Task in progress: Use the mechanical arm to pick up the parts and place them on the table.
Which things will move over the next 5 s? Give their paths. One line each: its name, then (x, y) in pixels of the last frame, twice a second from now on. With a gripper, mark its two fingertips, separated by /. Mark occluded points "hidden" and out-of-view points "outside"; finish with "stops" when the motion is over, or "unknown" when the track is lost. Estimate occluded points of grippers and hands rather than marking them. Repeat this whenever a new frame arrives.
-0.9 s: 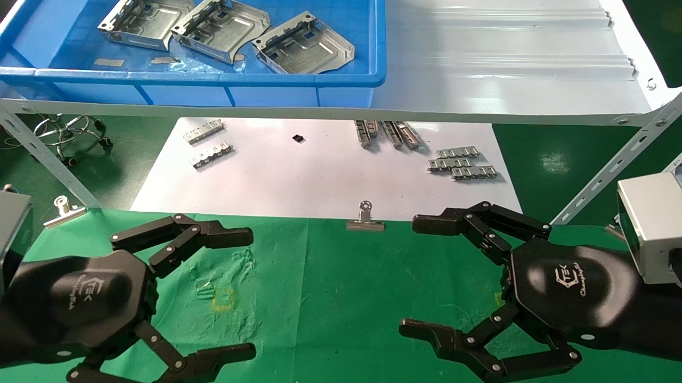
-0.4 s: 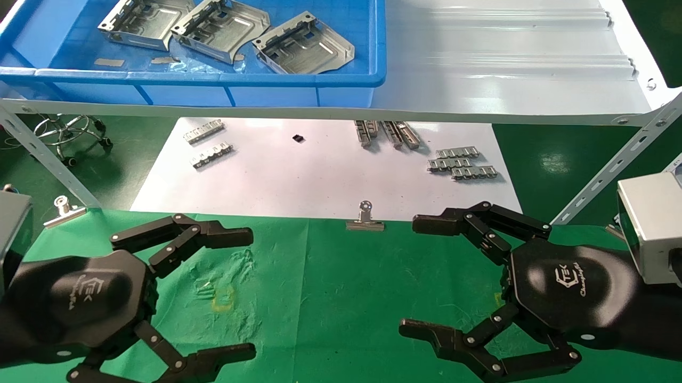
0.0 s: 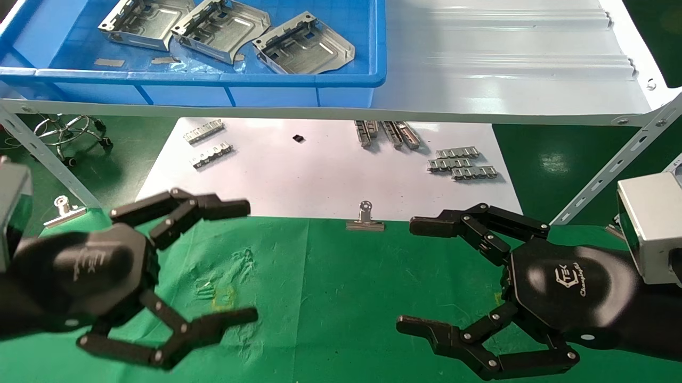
stamped metal bracket: (305, 45) (305, 45) (305, 45) (305, 45) (305, 45) (302, 42) (296, 30) (286, 7) (251, 44) (206, 172) (198, 312)
robot's left gripper: (236, 299)/(232, 216) (269, 137)/(246, 82) (289, 60)/(259, 20) (288, 49)/(255, 16) (293, 49)/(261, 20) (289, 46)/(266, 23) (279, 30)/(269, 20) outside (234, 20)/(230, 12) (201, 157)/(199, 148) (203, 283)/(204, 275)
robot's right gripper: (371, 328)/(381, 232) (364, 313)/(372, 242) (358, 290)/(362, 259) (358, 277)/(359, 270) stops

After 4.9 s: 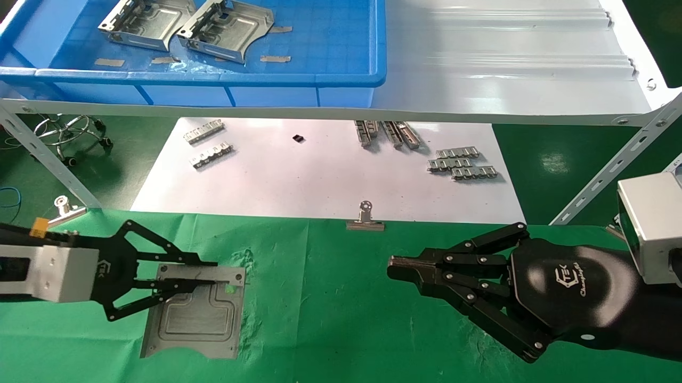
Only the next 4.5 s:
stamped metal bracket: (196, 312) (207, 312) (215, 313) stops
robot's left gripper: (201, 271)/(203, 263) (213, 295)/(214, 288) (219, 295)/(221, 288) (217, 288)/(220, 272) (220, 280)/(220, 242) (231, 286)/(228, 231) (236, 295)/(232, 230) (234, 321)/(233, 242) (228, 365)/(233, 267) (228, 364)/(233, 266)
robot's right gripper: (358, 276)/(359, 271) (358, 276)/(359, 271) (358, 276)/(359, 271) (358, 276)/(359, 271) (358, 276)/(359, 271) (358, 285)/(361, 263) (362, 307)/(369, 246) (370, 325)/(379, 234) (373, 330)/(382, 231) (373, 330)/(382, 231)

